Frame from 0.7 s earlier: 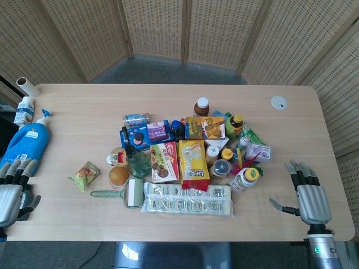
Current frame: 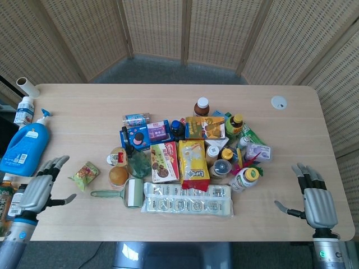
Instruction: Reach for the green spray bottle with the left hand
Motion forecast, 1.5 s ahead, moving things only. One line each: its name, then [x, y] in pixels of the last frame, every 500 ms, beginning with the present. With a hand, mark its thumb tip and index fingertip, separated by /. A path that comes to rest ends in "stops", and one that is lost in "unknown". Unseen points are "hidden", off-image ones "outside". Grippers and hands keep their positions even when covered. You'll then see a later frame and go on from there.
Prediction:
green lint roller: [125, 193] [125, 193] [124, 196] [122, 200]
left robot hand: [75, 195]/[68, 157] [126, 174]/[119, 139] [147, 162]/[142, 136] [143, 154]/[142, 140]
right robot hand: [275, 201]/[293, 166] [285, 204]/[304, 170] [289, 205]/[310, 171] [289, 205]/[310, 171]

